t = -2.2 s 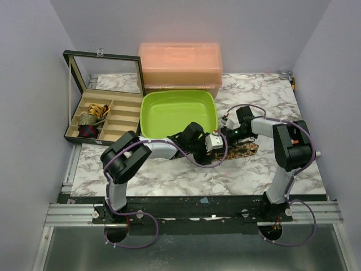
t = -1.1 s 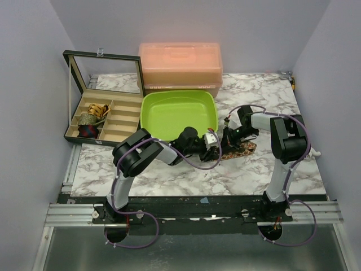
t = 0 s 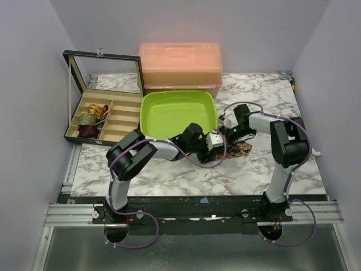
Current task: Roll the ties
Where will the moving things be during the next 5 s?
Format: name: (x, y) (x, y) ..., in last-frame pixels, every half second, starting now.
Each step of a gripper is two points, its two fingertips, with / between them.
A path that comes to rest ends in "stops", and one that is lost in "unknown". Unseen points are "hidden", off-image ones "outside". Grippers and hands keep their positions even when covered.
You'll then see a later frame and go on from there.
patterned brown tie: (230, 151) (227, 151) (228, 151) (226, 152) (225, 154) (224, 155) (223, 155) (224, 156) stops
robot's left gripper: (213, 150)/(216, 159) (209, 147)/(213, 163) (214, 146)/(217, 159) (213, 154)/(214, 161) (212, 156)/(214, 162) (212, 155)/(214, 163) (207, 151)/(211, 165) (214, 154)/(215, 160) (212, 155)/(214, 161) (213, 154)/(215, 161) (209, 149)/(211, 164)
robot's right gripper: (214, 153)/(214, 153) (218, 155)/(218, 155) (219, 156)/(219, 156) (217, 153)/(223, 156) (213, 151)/(219, 155) (213, 153)/(213, 153) (215, 154)/(215, 154) (215, 155)/(215, 156) (214, 152)/(221, 156) (216, 158)/(216, 158) (219, 159)/(219, 159)

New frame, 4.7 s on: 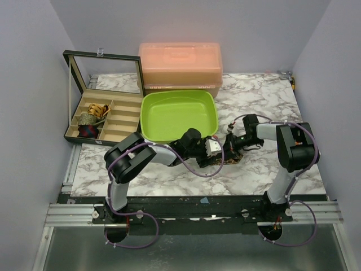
patterned brown tie: (225, 158) (224, 157) (223, 155) (222, 154) (223, 154) (222, 154) (218, 156) stops
robot's right gripper: (217, 158)/(217, 158) (220, 159)/(220, 159) (216, 155)/(217, 156) (214, 148)/(220, 150) (217, 153)/(217, 154) (218, 154)/(218, 154) (217, 157)/(217, 157) (212, 158)/(212, 158) (212, 151)/(218, 153) (213, 157)/(215, 158) (218, 158)/(218, 158)

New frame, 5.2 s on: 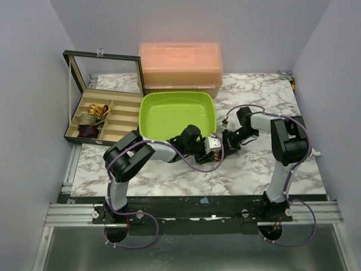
robot's right gripper: (219, 156)/(219, 157) (215, 147)/(221, 150) (216, 153)/(216, 153) (218, 155)/(218, 155) (219, 151)/(225, 154) (221, 146)/(230, 151) (216, 149)/(223, 154) (215, 151)/(221, 156) (218, 154)/(219, 154) stops

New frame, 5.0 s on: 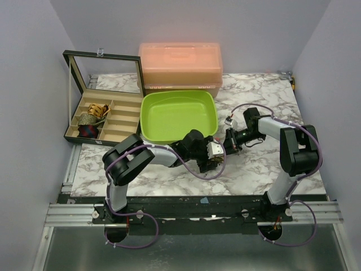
patterned brown tie: (216, 157) (217, 151) (212, 120) (199, 107) (192, 112) (189, 116) (185, 116) (164, 122) (132, 123) (118, 124) (118, 129)
robot's left gripper: (213, 151)/(216, 168) (213, 144)/(217, 163) (182, 114)/(192, 130) (177, 113)/(186, 115) (182, 119)/(190, 116) (187, 119)/(193, 117) (189, 118)/(191, 117) (178, 121)/(181, 120) (132, 128)/(137, 128) (115, 124)/(121, 124) (118, 134)/(123, 133)
robot's right gripper: (218, 155)/(218, 155) (220, 151)/(220, 151) (219, 124)/(219, 124) (205, 108)/(205, 108) (196, 115)/(196, 115) (193, 117)/(193, 117) (194, 117)/(194, 117) (192, 115)/(194, 117) (194, 118)/(201, 117) (195, 120)/(203, 117) (195, 120)/(204, 117)

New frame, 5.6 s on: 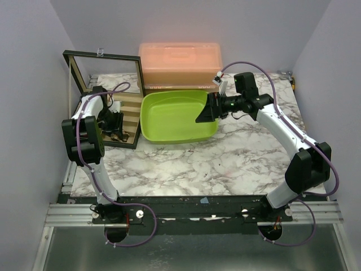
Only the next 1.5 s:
robot's left gripper: (116, 138)/(122, 138) (112, 140)/(122, 140) (107, 132)/(122, 133) (104, 115)/(123, 116)

